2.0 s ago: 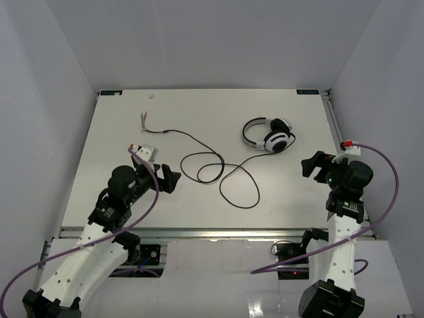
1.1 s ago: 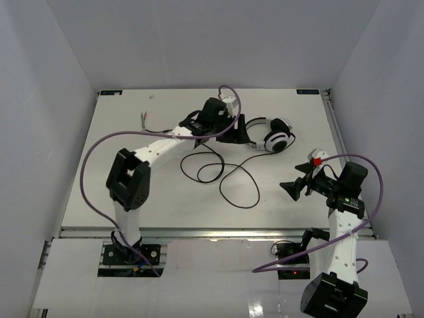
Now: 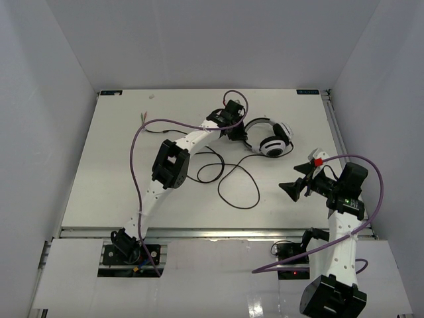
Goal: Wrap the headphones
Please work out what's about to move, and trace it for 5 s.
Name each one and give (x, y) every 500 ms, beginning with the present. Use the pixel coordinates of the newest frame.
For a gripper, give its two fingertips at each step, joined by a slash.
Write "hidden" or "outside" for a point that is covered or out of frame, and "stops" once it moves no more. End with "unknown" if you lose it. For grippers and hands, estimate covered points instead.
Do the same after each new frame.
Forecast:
white and black headphones: (270, 138) (250, 145) (194, 154) (182, 180) (182, 178) (182, 178) (189, 171) (189, 147) (190, 129) (190, 106) (182, 58)
black headphone cable: (217, 165) (213, 167) (207, 169) (207, 168) (207, 168) (207, 168) (212, 166) (214, 163) (215, 156) (211, 147) (207, 136)
robot's left gripper: (244, 140)/(247, 139) (224, 143)/(224, 143) (169, 154)/(169, 154) (158, 191)/(158, 191) (151, 187)/(163, 180) (155, 177)/(165, 176) (169, 181)/(169, 181) (165, 165)/(165, 165) (164, 139)/(164, 139) (166, 130)/(166, 130) (163, 82)/(163, 82)
robot's right gripper: (279, 183)/(293, 167) (279, 184)/(294, 167) (278, 185)/(292, 168) (278, 185)/(291, 168) (278, 185)/(291, 168) (277, 186)/(290, 168) (277, 186)/(290, 168) (270, 185)/(278, 162) (240, 153)/(243, 130) (214, 177)/(212, 156) (224, 206)/(219, 190)

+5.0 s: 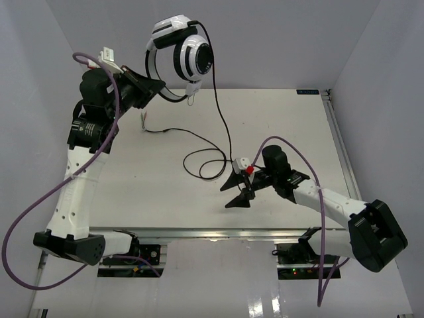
white and black headphones: (182, 58) (154, 44) (203, 111) (223, 151) (222, 160) (214, 160) (212, 163) (215, 172) (206, 171) (208, 172) (220, 175)
black headphone cable: (207, 136) (199, 132) (201, 148) (206, 162) (214, 163) (215, 165) (216, 165) (216, 168) stops
robot's left gripper: (163, 82)/(163, 82) (144, 77)/(144, 77) (178, 121)/(178, 121) (197, 159)/(197, 159) (196, 160)/(196, 160) (187, 156)/(187, 156) (175, 152)/(175, 152) (189, 162)/(189, 162) (174, 159)/(174, 159) (180, 162)/(180, 162) (198, 169)/(198, 169)
robot's right gripper: (224, 206)/(219, 190) (225, 192)/(225, 192) (238, 158)/(238, 158) (245, 133)/(245, 133) (257, 117)/(257, 116) (248, 118)/(249, 117) (247, 123)/(248, 121) (247, 116)/(248, 114) (252, 125)/(253, 120) (252, 126)/(253, 121) (246, 118)/(247, 113)

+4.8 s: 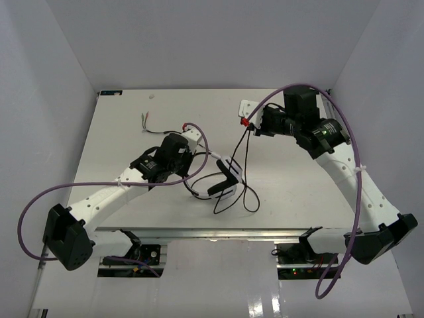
white and black headphones: (215, 174) (226, 175) (234, 169) (237, 143) (237, 124) (234, 123) (237, 120) (237, 112) (228, 110) (209, 104) (201, 108)
black headphone cable: (217, 170) (218, 165) (218, 162) (217, 159) (216, 157) (215, 157) (216, 156) (216, 152) (213, 152) (209, 150) (209, 150)
robot's left gripper: (189, 165)/(189, 165) (206, 168)/(206, 168) (210, 154)/(210, 154) (209, 130)/(209, 130) (204, 120)/(204, 120) (202, 123)/(202, 123) (205, 125)/(205, 125) (207, 120)/(207, 120) (195, 114)/(195, 114) (172, 109)/(172, 109) (165, 112)/(165, 112)
robot's right gripper: (247, 123)/(248, 118) (246, 115)/(248, 110) (260, 116)/(262, 113) (258, 128)/(259, 124) (241, 139)/(244, 121) (213, 142)/(219, 130) (195, 140)/(201, 130) (193, 148)/(196, 142) (194, 173)/(194, 173) (216, 181)/(216, 181) (230, 169)/(230, 168)

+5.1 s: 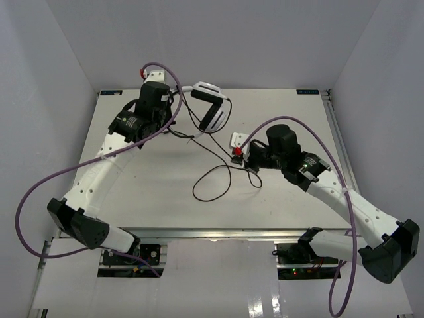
white and black headphones: (201, 110) (206, 131) (211, 148) (216, 165) (220, 172) (222, 170) (226, 149) (232, 128) (238, 104) (240, 88) (239, 85)
black headphone cable: (210, 150) (210, 152) (209, 158) (209, 163) (210, 165) (210, 166) (211, 158) (212, 148) (214, 136) (216, 128) (215, 126)
robot's left gripper: (167, 116)/(167, 116) (175, 133)/(175, 133) (186, 150)/(186, 150) (191, 158)/(191, 158) (194, 161)/(194, 161) (197, 160)/(197, 160) (199, 142)/(199, 142) (203, 134)/(203, 134) (208, 98)/(208, 98) (210, 92)/(210, 92) (210, 91)/(210, 91)
robot's right gripper: (230, 160)/(231, 160) (237, 134)/(237, 133) (232, 128)/(232, 127) (226, 136)/(226, 134) (228, 142)/(227, 123) (240, 142)/(241, 116) (237, 161)/(240, 142) (226, 154)/(229, 134) (211, 171)/(213, 158) (204, 165)/(210, 153) (192, 154)/(197, 144)

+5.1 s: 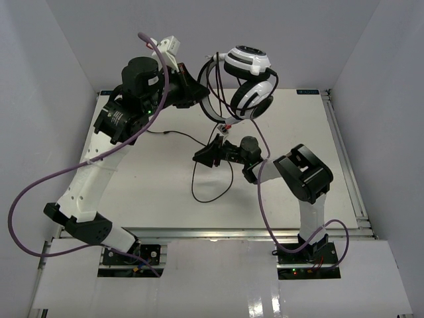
white and black headphones: (238, 84) (221, 87) (203, 91) (206, 107) (213, 127) (215, 151) (224, 164) (230, 168) (233, 164) (240, 144) (246, 115)
black headphone cable: (215, 126) (211, 124) (209, 125) (206, 125) (207, 131) (209, 145) (215, 155) (220, 157) (223, 153) (226, 140) (225, 123)
robot's left gripper: (209, 90)/(209, 90) (186, 97)/(186, 97) (170, 101)/(170, 101) (171, 111)/(171, 111) (185, 129)/(185, 129) (190, 148)/(190, 148) (200, 157)/(200, 157) (206, 160)/(206, 160) (209, 148)/(209, 148) (214, 134)/(214, 134) (215, 108)/(215, 108)
robot's right gripper: (193, 157)/(194, 153) (207, 158)/(207, 157) (227, 189)/(227, 189) (253, 157)/(253, 156) (249, 137)/(249, 136) (246, 131)/(246, 130) (241, 131)/(241, 130) (237, 129)/(237, 128) (236, 134)/(237, 129) (222, 143)/(224, 126) (217, 153)/(217, 140)

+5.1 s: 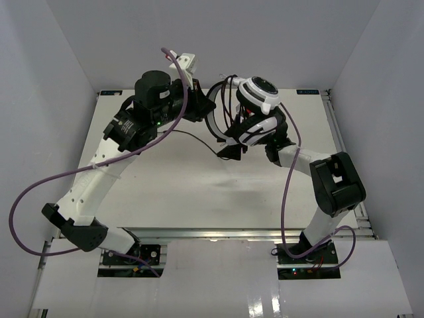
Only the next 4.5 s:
white and black headphones: (246, 111) (233, 89) (218, 65) (201, 66) (203, 112) (218, 147) (229, 171) (239, 159) (254, 125) (253, 113)
black headphone cable: (225, 121) (218, 108) (210, 94) (203, 95) (210, 126) (222, 151) (229, 167) (234, 156) (241, 129) (240, 121)
robot's left gripper: (215, 105)/(215, 105) (202, 87)/(202, 87) (188, 74)/(188, 74) (159, 67)/(159, 67) (172, 115)/(172, 115) (196, 155)/(196, 155) (207, 159)/(207, 159) (212, 133)/(212, 133) (229, 113)/(229, 113) (225, 100)/(225, 100)
robot's right gripper: (217, 153)/(217, 140) (219, 161)/(218, 151) (221, 163)/(219, 157) (224, 153)/(224, 153) (237, 133)/(237, 132) (241, 120)/(241, 118) (243, 119)/(244, 117) (232, 132)/(233, 127) (217, 133)/(218, 123) (220, 142)/(227, 132)

